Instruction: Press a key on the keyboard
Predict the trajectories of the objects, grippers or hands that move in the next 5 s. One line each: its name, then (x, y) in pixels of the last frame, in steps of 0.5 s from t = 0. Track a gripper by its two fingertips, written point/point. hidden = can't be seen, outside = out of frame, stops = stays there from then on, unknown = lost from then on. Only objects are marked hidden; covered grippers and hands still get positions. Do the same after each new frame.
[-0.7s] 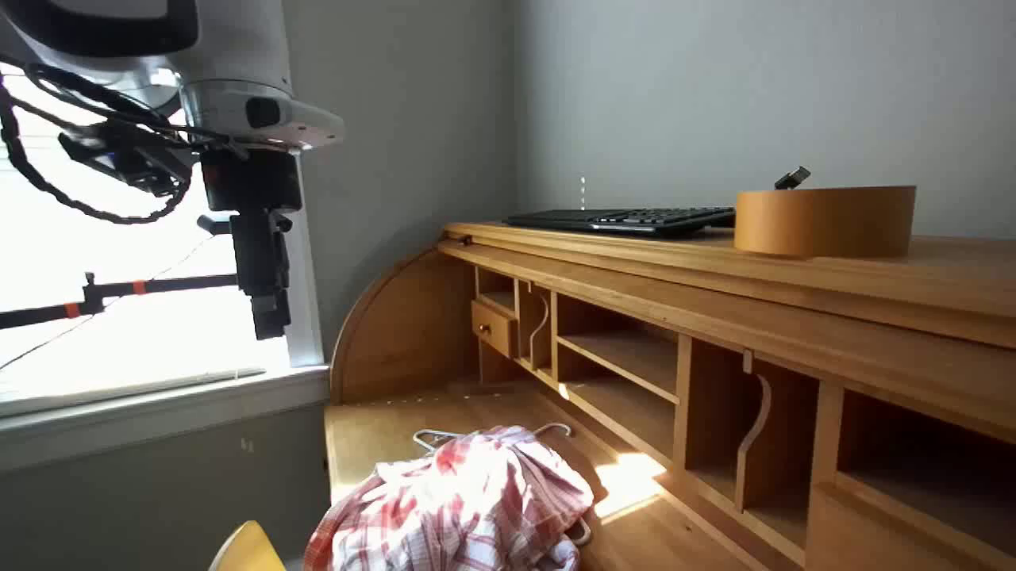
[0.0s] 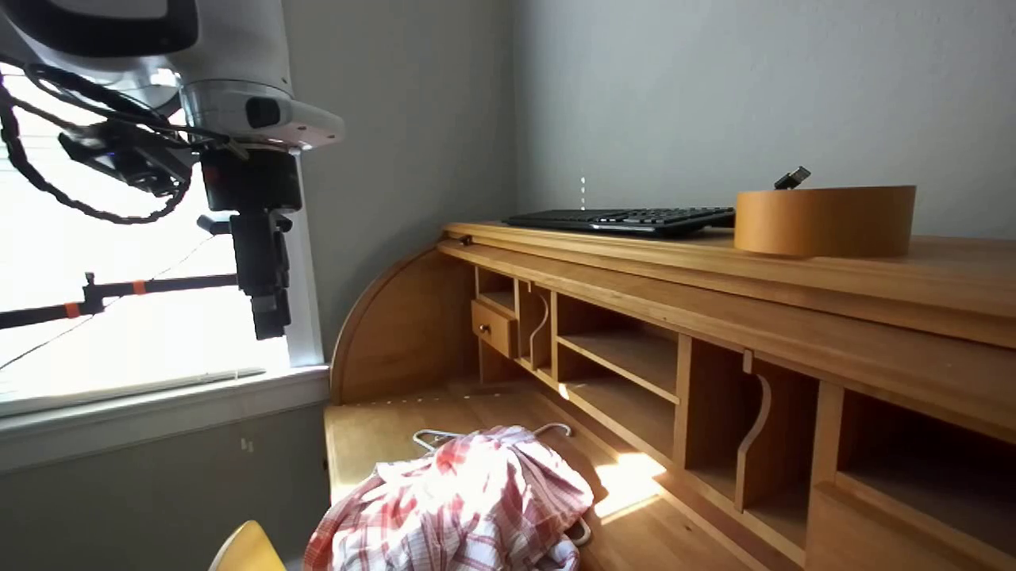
gripper: (272, 339)/(279, 328) (272, 339)/(279, 328) (272, 339)/(279, 328) (322, 291)/(324, 285) (408, 195)/(405, 196) (464, 89)/(449, 92) (482, 69)/(461, 78) (505, 89)/(485, 99) (550, 122)/(545, 124) (573, 149)/(573, 149) (574, 154)/(574, 154)

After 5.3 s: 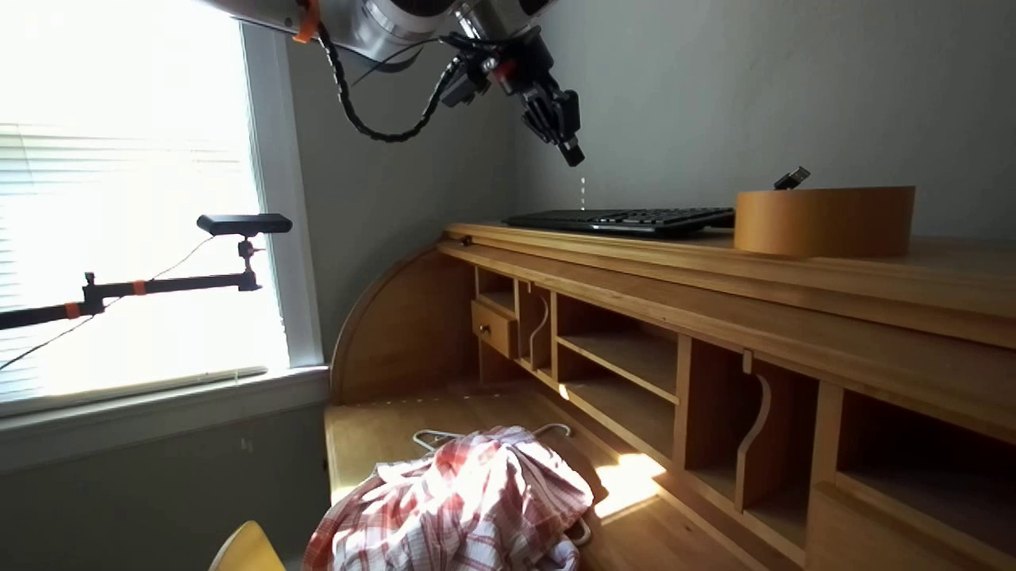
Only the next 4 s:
gripper: (580, 164)/(580, 164) (594, 186)/(593, 186) (606, 196)/(606, 196) (611, 207)/(610, 207) (610, 210)/(610, 210) (610, 213)/(609, 213) (616, 181)/(616, 181) (589, 123)/(583, 126) (527, 33)/(499, 60)

